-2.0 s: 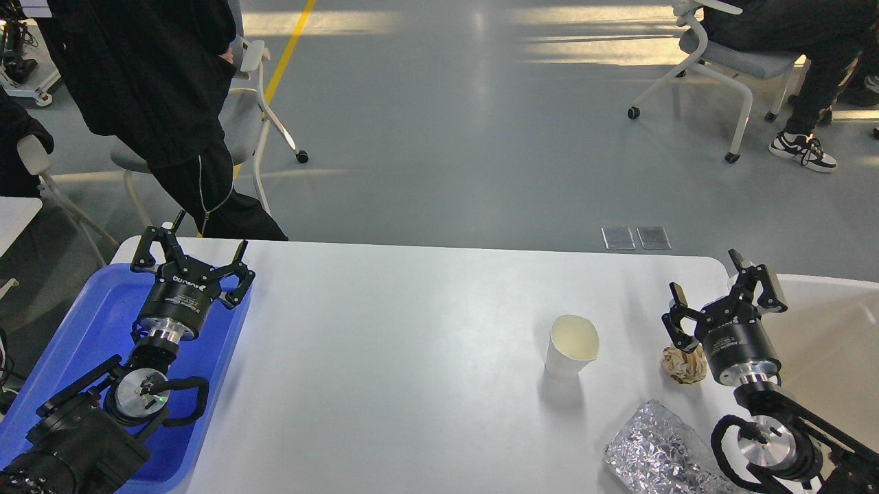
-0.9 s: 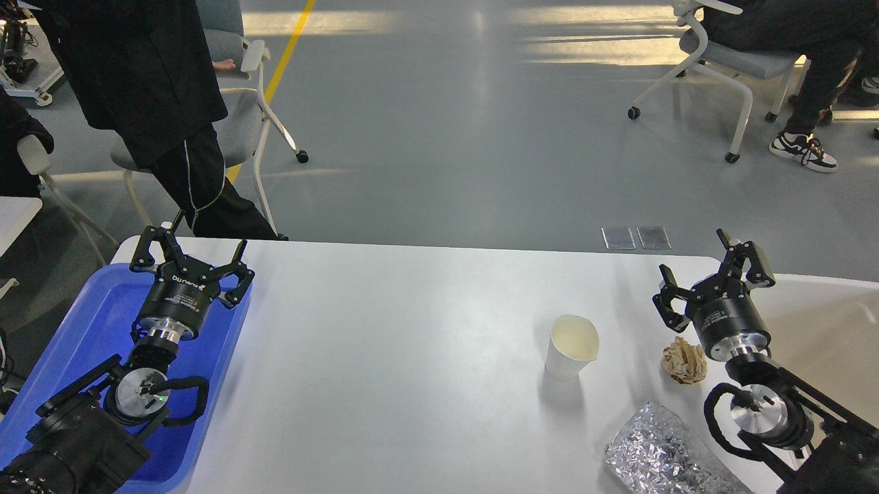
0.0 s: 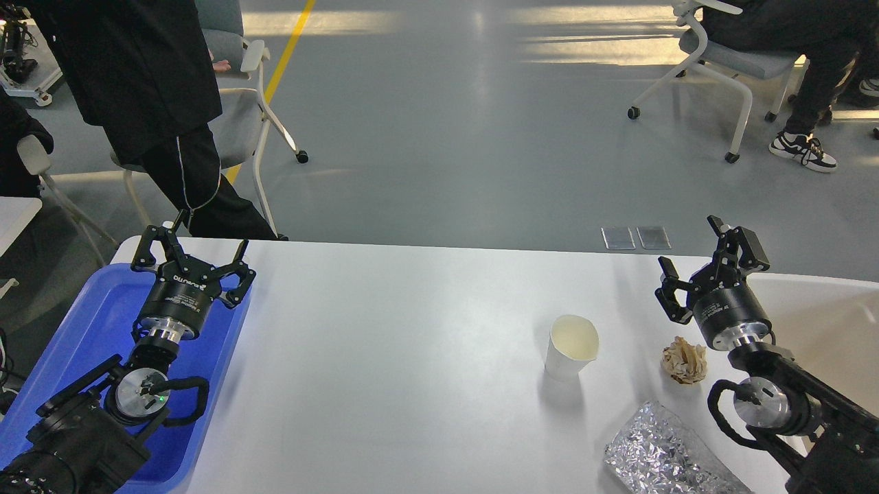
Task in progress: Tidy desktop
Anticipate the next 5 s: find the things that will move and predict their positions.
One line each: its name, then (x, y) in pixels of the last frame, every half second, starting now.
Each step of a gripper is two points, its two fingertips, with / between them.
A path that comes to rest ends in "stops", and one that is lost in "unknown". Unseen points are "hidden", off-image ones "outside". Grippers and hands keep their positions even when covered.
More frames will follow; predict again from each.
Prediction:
white paper cup: (571, 346) (571, 346) (571, 346) (571, 346) (571, 346) (571, 346) (571, 346) (571, 346) (561, 345) (568, 328) (596, 275)
robot's right gripper: (721, 217)/(675, 253) (717, 213)/(671, 250) (715, 190)/(682, 237) (619, 222)/(630, 264) (578, 301)/(616, 311) (585, 324)/(627, 324) (571, 329)/(613, 328) (571, 329)/(573, 329) (567, 329)/(567, 329) (576, 313)/(576, 313) (601, 256)/(601, 256)

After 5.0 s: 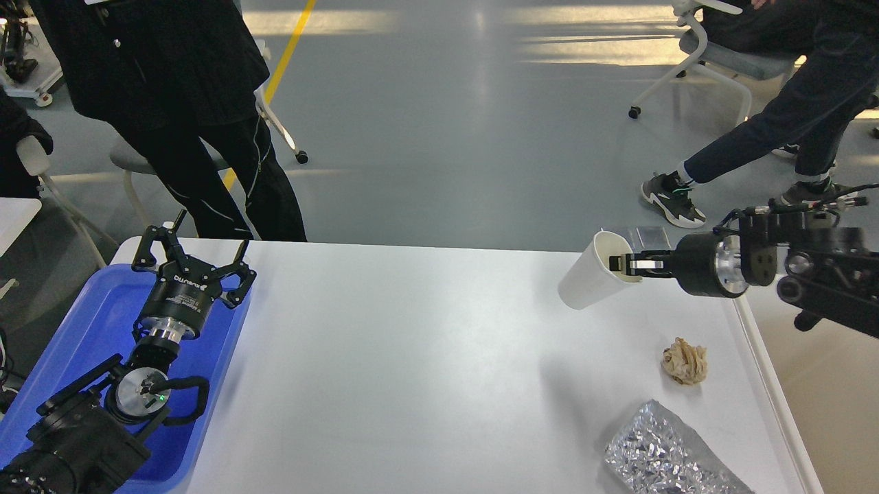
white paper cup: (599, 270) (625, 233) (666, 216) (738, 219) (832, 245) (846, 293) (854, 355) (861, 388) (861, 388) hidden hidden
robot's right gripper: (604, 251)/(604, 251) (631, 210)/(631, 210) (666, 192)/(666, 192) (763, 208)/(763, 208) (865, 241)/(865, 241) outside outside outside outside outside outside

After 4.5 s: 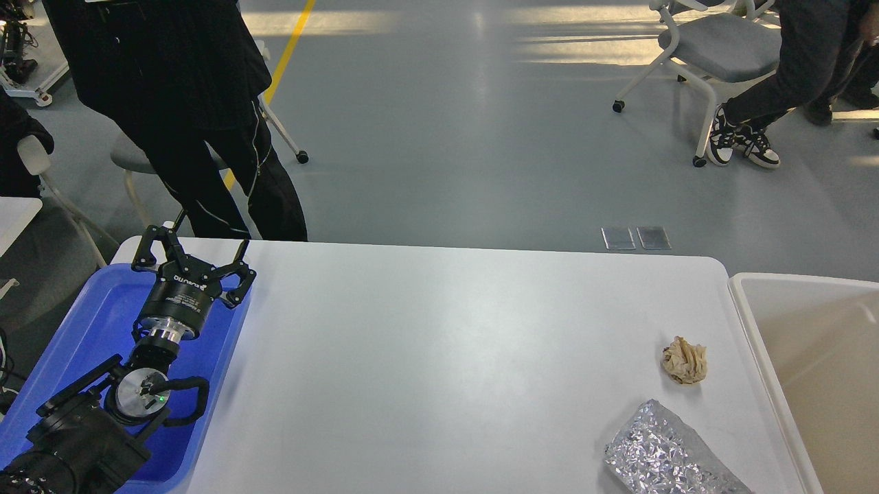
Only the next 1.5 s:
robot's right gripper: outside outside (862, 273)/(841, 323) (769, 215)/(730, 260)

